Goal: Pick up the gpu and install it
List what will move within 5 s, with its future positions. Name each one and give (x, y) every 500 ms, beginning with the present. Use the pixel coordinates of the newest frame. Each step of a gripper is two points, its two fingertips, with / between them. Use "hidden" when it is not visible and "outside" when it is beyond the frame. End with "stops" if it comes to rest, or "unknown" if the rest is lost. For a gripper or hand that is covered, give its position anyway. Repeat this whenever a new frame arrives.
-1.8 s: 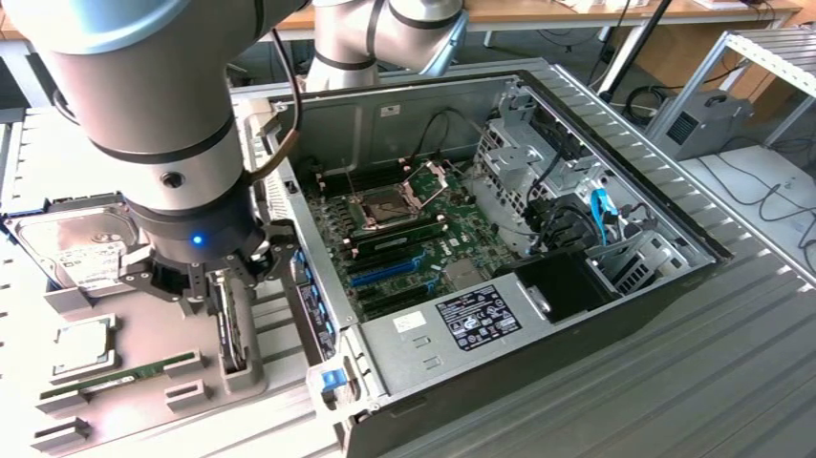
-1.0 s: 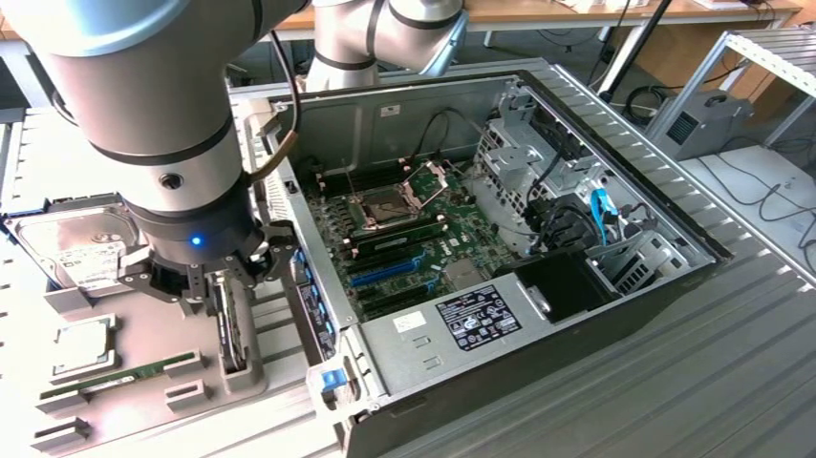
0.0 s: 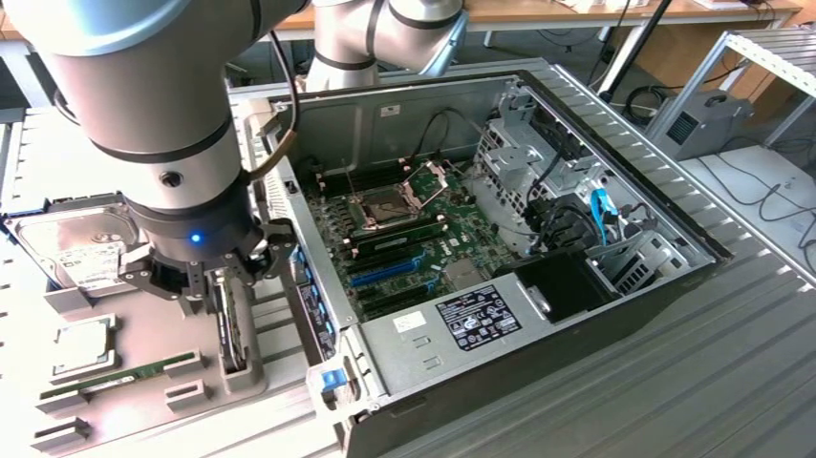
gripper: (252, 298)/(218, 306) (251, 294)/(217, 302) (251, 293)/(217, 301) (249, 293)/(216, 301) (246, 290)/(212, 298) (241, 285)/(209, 292) (239, 287)/(207, 294) (240, 291)/(209, 299) (242, 295)/(210, 303) stops

